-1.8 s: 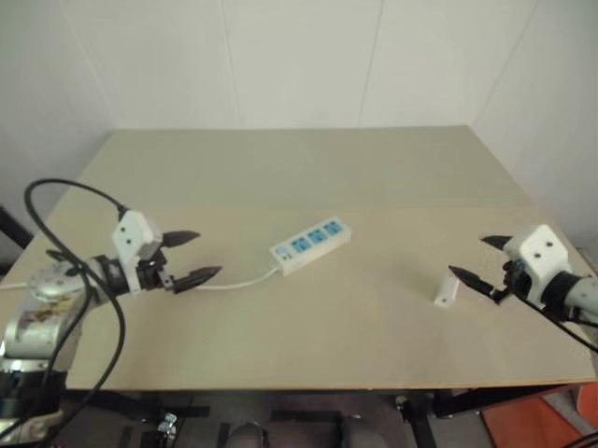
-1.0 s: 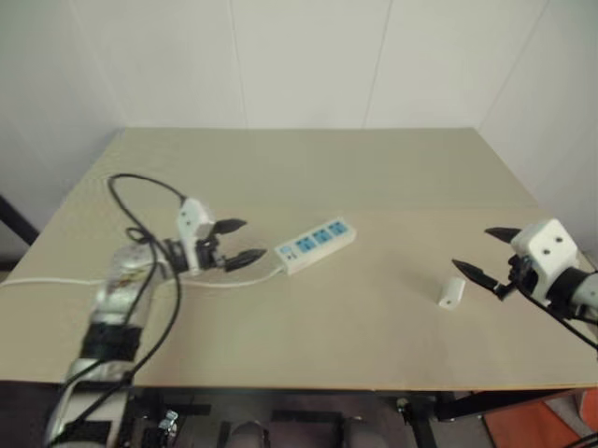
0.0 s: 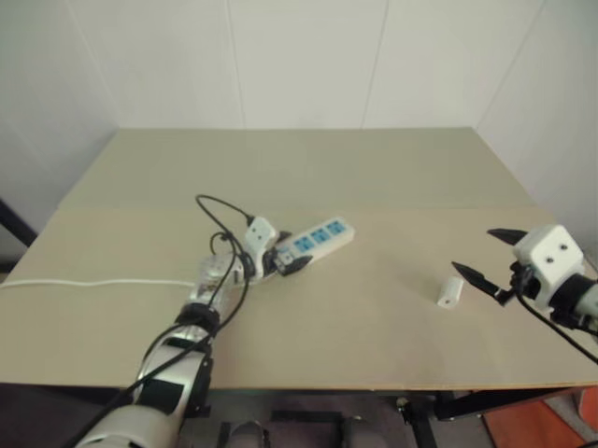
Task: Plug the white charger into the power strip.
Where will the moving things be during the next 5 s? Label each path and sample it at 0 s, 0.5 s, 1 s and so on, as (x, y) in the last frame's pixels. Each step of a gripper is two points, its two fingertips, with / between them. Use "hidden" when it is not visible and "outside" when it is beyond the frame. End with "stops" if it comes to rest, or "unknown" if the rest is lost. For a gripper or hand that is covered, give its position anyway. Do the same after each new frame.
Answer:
white power strip with blue sockets: (314, 245) (314, 246) (315, 246) (326, 270) (335, 285) (336, 285) (336, 285) (333, 285) (330, 285) (331, 285) (327, 289)
white charger: (449, 292) (449, 292) (449, 292) (449, 292) (449, 292) (449, 292) (449, 292) (449, 292) (442, 290) (402, 279) (359, 276)
left gripper: (292, 233)/(313, 256) (289, 239)/(309, 260) (286, 245)/(305, 264) (293, 260)/(306, 286) (300, 271)/(309, 302) (302, 272)/(311, 302) (302, 272)/(311, 302) (299, 272)/(308, 302) (296, 272)/(306, 302) (297, 272)/(306, 303) (292, 273)/(300, 306)
right gripper: (487, 231)/(451, 262) (486, 227)/(450, 259) (486, 224)/(449, 256) (478, 226)/(449, 262) (457, 234)/(460, 272) (439, 256)/(470, 285) (428, 286)/(472, 300) (431, 295)/(464, 303) (429, 292)/(448, 300) (391, 273)/(399, 288) (349, 268)/(351, 283)

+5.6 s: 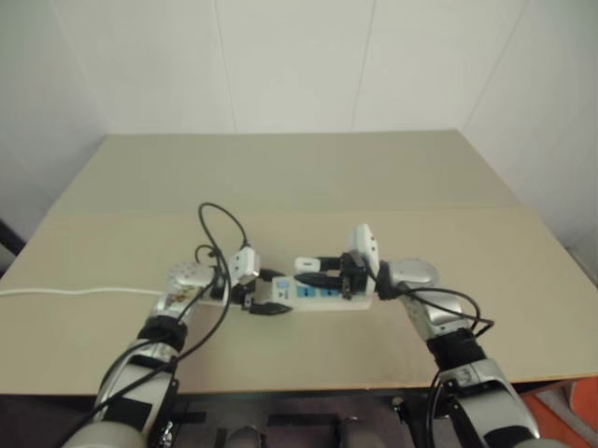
white charger: (307, 272) (303, 273) (304, 275) (305, 277) (305, 278) (306, 280) (309, 281) (311, 282) (311, 284) (305, 285) (305, 285)
left gripper: (287, 275)/(292, 309) (287, 278)/(293, 310) (287, 278)/(293, 312) (287, 278)/(292, 312) (288, 279)/(294, 312) (289, 280)/(295, 313) (290, 281)/(295, 314) (290, 282)/(296, 315) (291, 283)/(296, 315) (285, 285)/(291, 317) (282, 285)/(288, 323)
right gripper: (299, 262)/(293, 277) (294, 263)/(289, 278) (296, 265)/(291, 280) (297, 267)/(292, 282) (298, 268)/(293, 284) (300, 269)/(294, 286) (302, 271)/(296, 288) (304, 272)/(298, 290) (305, 273)/(298, 291) (322, 275)/(320, 298) (327, 272)/(325, 301)

